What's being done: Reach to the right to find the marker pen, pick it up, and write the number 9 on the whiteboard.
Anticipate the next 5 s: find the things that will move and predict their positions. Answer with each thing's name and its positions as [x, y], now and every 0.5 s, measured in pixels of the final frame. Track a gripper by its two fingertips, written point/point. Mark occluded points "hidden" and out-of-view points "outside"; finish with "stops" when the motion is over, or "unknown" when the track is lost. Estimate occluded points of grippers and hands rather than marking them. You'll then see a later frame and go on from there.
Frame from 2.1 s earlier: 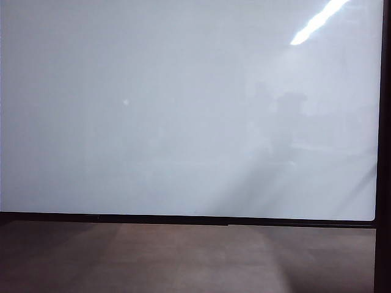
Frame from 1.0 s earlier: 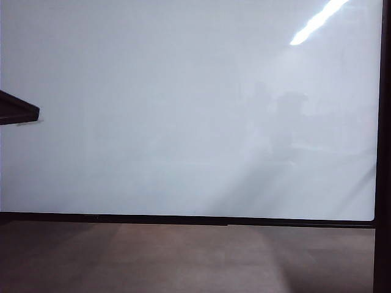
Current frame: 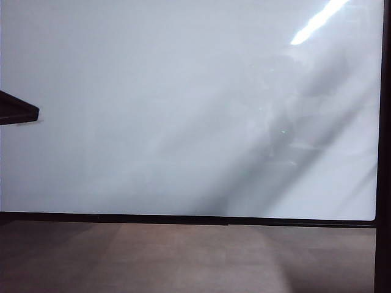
left gripper: [39, 109]/[38, 120] [39, 109]/[38, 120] [39, 109]/[38, 120] [39, 109]/[38, 120] [39, 109]/[38, 120] [39, 109]/[38, 120] [39, 109]/[38, 120] [35, 111]/[34, 121] [27, 113]/[26, 123] outside outside

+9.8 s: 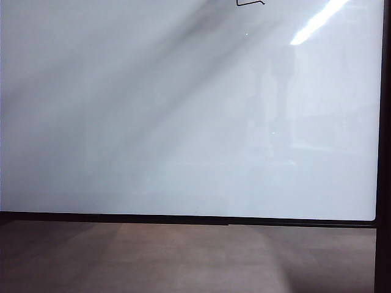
marker pen: hidden hidden hidden hidden [288, 16] [273, 23] [261, 26] [257, 26] [272, 26] [286, 28] [290, 26]
right gripper: outside outside outside outside [286, 16]/[295, 20] [271, 22]/[280, 26] [258, 25]/[268, 31] [254, 26]/[263, 32] [272, 24]/[280, 30] [286, 26]/[295, 30] [290, 23]/[299, 28]

